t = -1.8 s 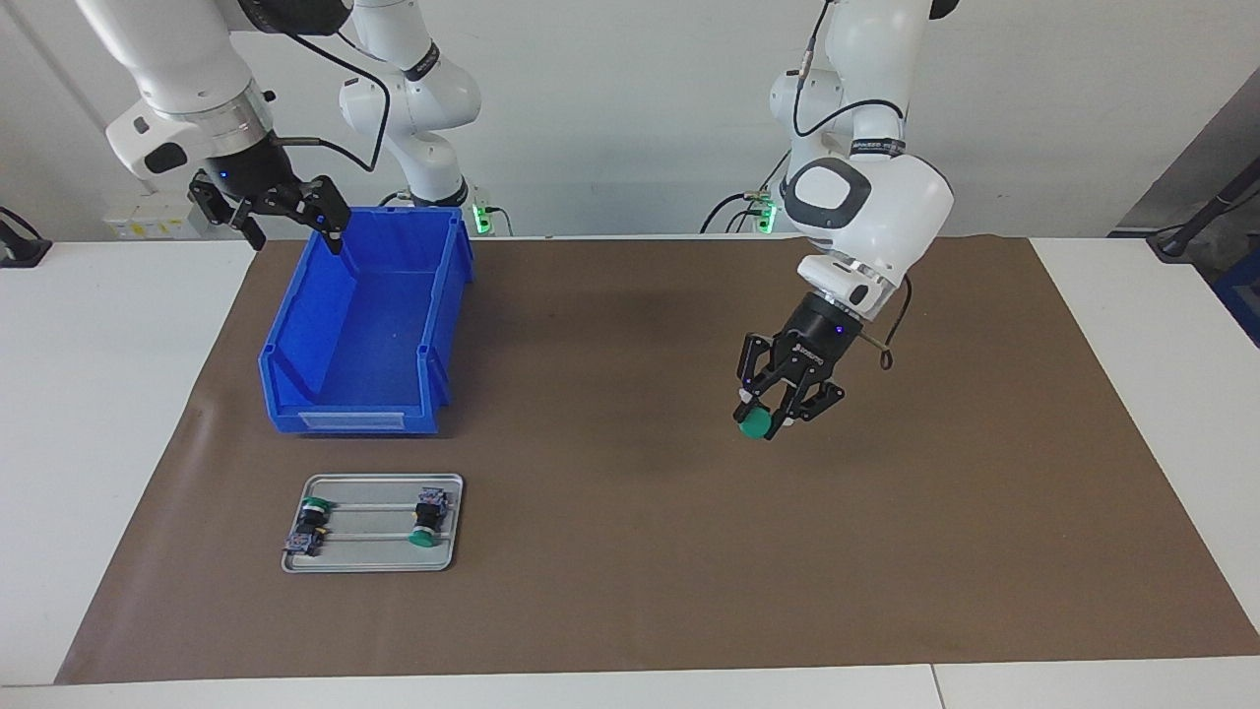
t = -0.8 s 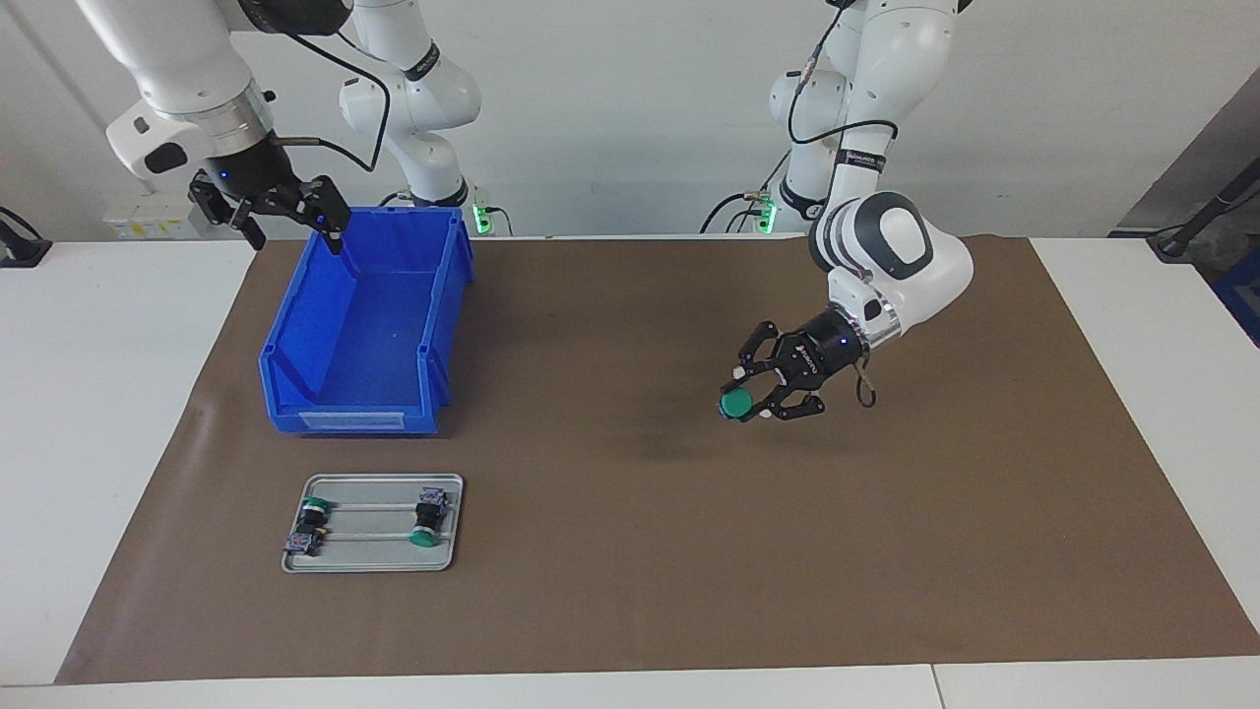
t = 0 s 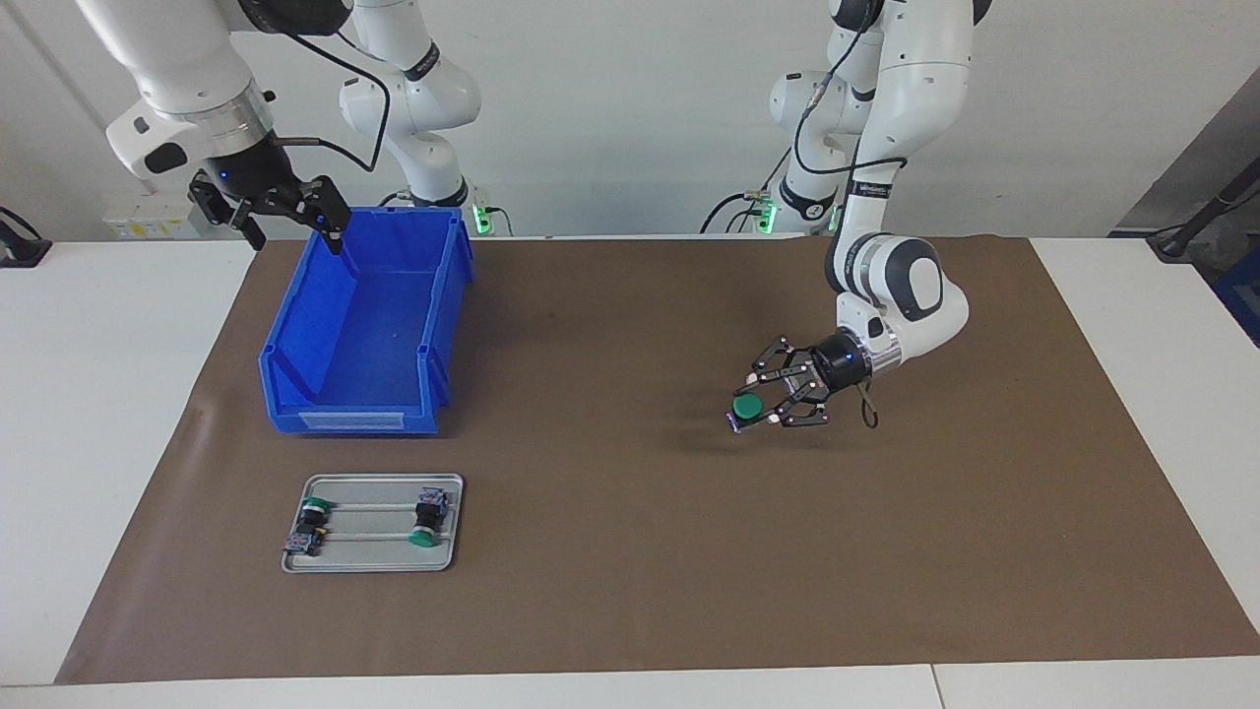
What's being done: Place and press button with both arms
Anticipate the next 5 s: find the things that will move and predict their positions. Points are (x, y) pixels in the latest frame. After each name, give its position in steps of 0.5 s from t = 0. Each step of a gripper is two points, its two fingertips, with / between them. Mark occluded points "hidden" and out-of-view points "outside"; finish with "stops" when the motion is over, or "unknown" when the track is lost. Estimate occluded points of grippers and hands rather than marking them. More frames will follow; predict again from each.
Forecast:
robot's left gripper: (739, 397)/(751, 421) (735, 398)/(747, 420) (730, 395)/(742, 416) (733, 393)/(755, 428) (744, 389)/(773, 433) (759, 398)/(797, 438) (765, 399)/(813, 427) (791, 403)/(845, 425) (800, 404)/(858, 426) (818, 408)/(886, 432) (839, 416)/(910, 442)

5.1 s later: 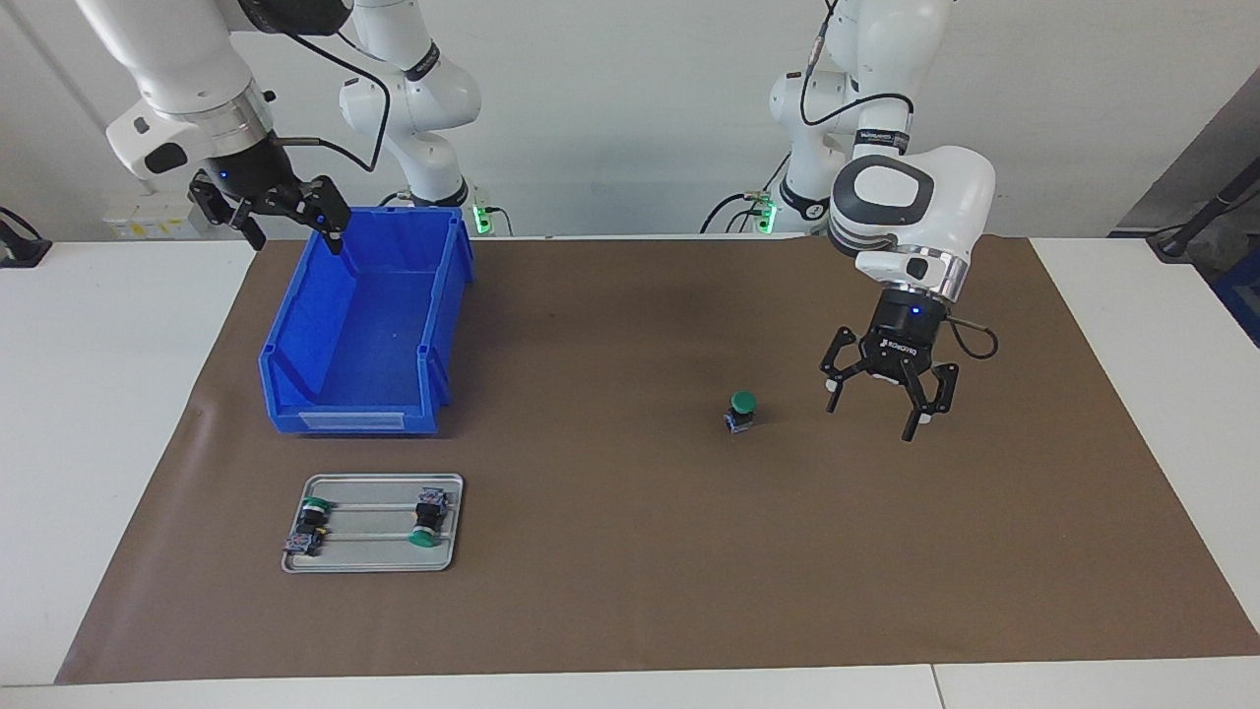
robot's left gripper: (839, 416)/(911, 442) (843, 414)/(915, 445) (823, 400)/(890, 436) (789, 371)/(849, 401) (770, 349)/(800, 361) (761, 350)/(761, 351) (755, 364)/(756, 364) (750, 393)/(751, 393) (741, 402)/(742, 402) stops

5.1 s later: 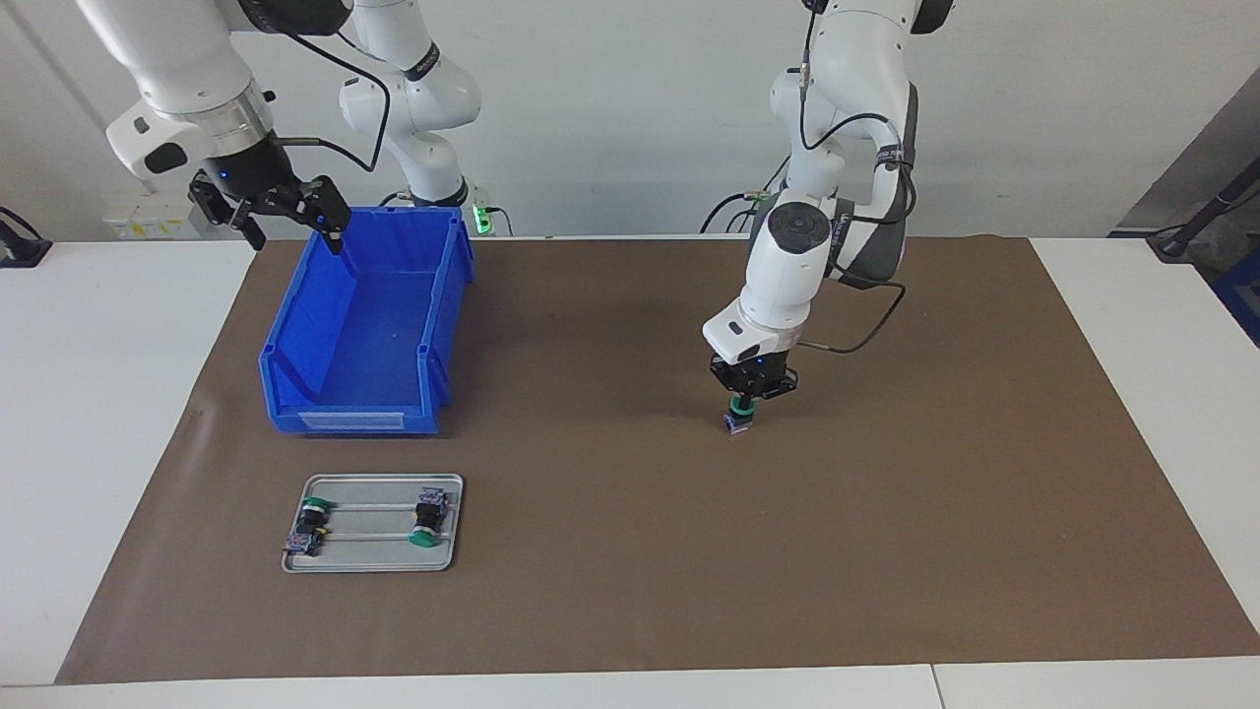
robot's left gripper: (743, 405)/(743, 405) (746, 399)/(747, 399) (767, 380)/(782, 383) (863, 336)/(931, 338) (937, 303)/(1008, 303) (954, 248)/(1027, 251) (966, 241)/(1039, 244) (960, 240)/(1033, 244) (952, 239)/(1024, 243) (963, 239)/(1034, 243) (964, 239)/(1035, 242)
robot's right gripper: (263, 244)/(335, 248) (263, 244)/(335, 248) (263, 244)/(335, 248) (263, 244)/(335, 248) (258, 240)/(331, 245) (272, 237)/(338, 244) (430, 283)/(498, 282) (588, 330)/(650, 330) (673, 366)/(731, 359) (715, 408)/(769, 394) (716, 415)/(768, 400)

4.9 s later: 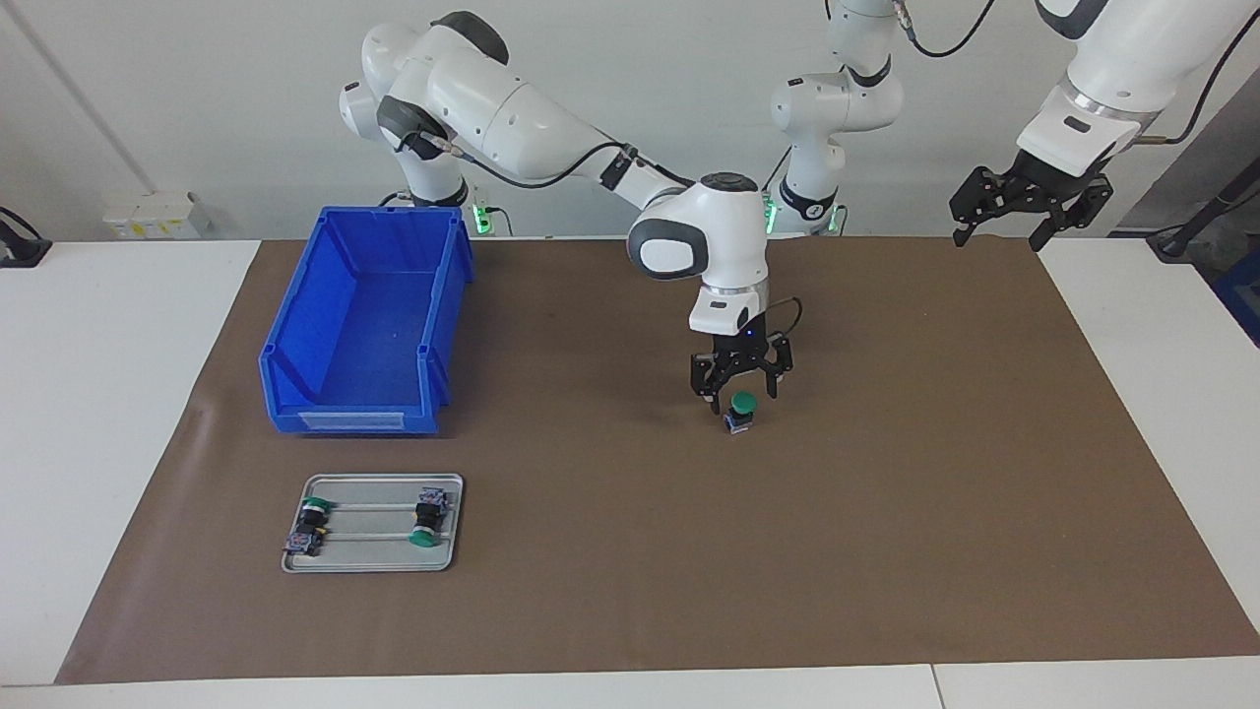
green-capped push button: (740, 412) (740, 412) (740, 412) (739, 412) (733, 412) (650, 382) (529, 373) (401, 365) (345, 357) (358, 373) (358, 378)
robot's right gripper: (717, 414)/(769, 399) (716, 416)/(766, 402) (719, 416)/(764, 403) (729, 417)/(751, 411) (715, 414)/(738, 409) (610, 378)/(639, 375) (401, 369)/(435, 367) (311, 363)/(343, 361) (329, 362)/(357, 360) (341, 376)/(368, 374) (342, 382)/(368, 379)

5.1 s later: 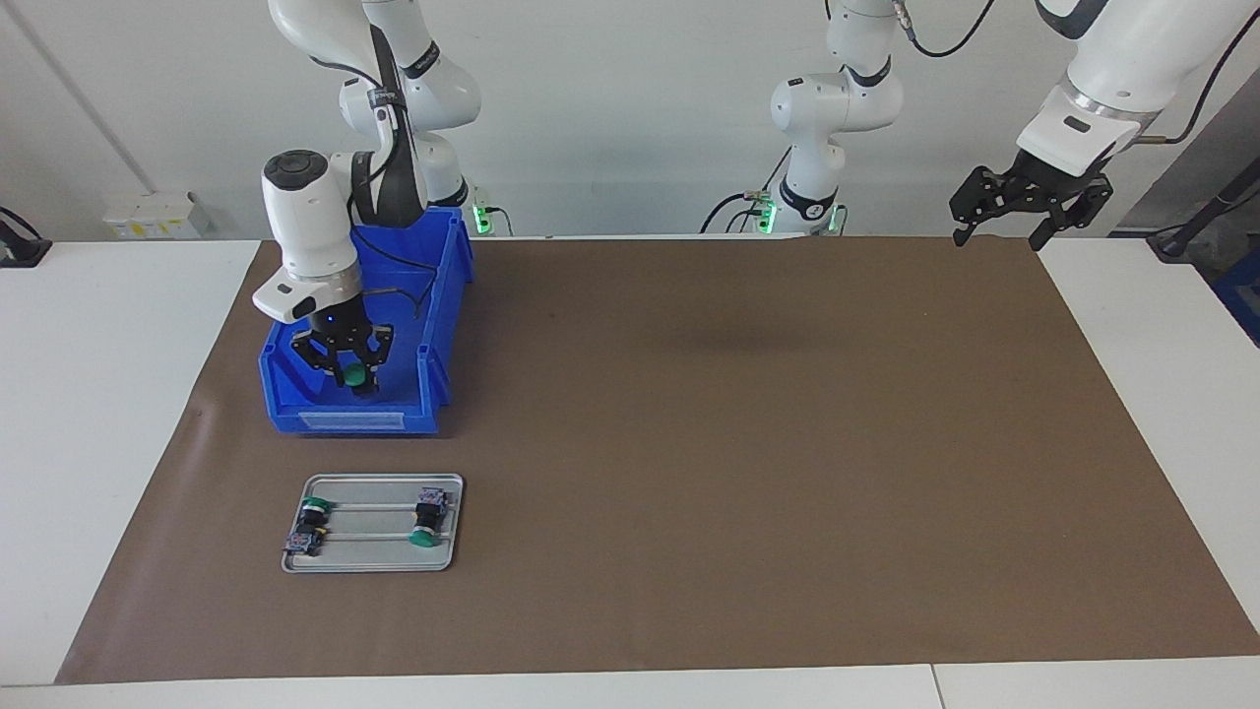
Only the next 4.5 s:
robot's right gripper: (342, 383)/(369, 381) (339, 387)/(372, 385) (305, 369)/(367, 367) (267, 317)/(333, 320) (246, 265)/(315, 272) (249, 252)/(319, 259) stops

